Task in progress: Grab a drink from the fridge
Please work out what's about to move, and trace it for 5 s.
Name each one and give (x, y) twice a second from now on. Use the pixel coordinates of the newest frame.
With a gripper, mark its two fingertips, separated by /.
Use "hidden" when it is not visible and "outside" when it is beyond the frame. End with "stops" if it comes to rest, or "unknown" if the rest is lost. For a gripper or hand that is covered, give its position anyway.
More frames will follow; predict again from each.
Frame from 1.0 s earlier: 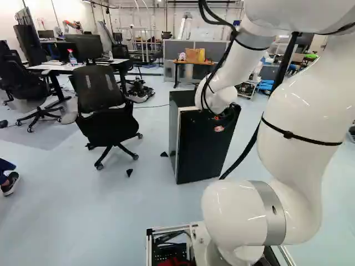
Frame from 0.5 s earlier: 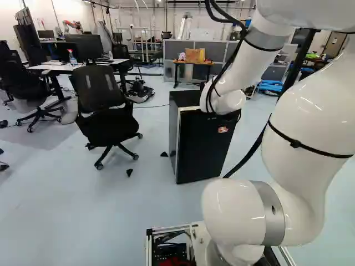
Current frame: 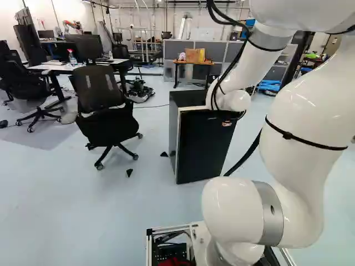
robot's right gripper: (204, 103)/(226, 103) (209, 97)/(229, 97) (211, 94)/(231, 95) (211, 94)/(230, 95) (211, 93)/(230, 95) (211, 96)/(229, 98) (210, 96)/(228, 98) (212, 95)/(225, 97) (215, 93)/(222, 94) (216, 88)/(223, 89) (215, 89)/(222, 89)

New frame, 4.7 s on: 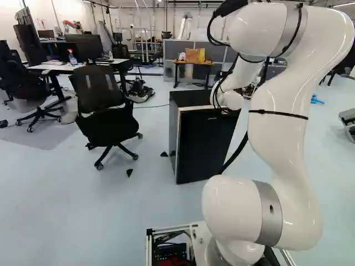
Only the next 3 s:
robot's right gripper: (216, 88)/(223, 89) (214, 89)/(221, 89) (210, 90)/(217, 91) (204, 94)/(211, 95) (197, 102)/(205, 102) (193, 111)/(201, 111) (191, 117)/(200, 117)

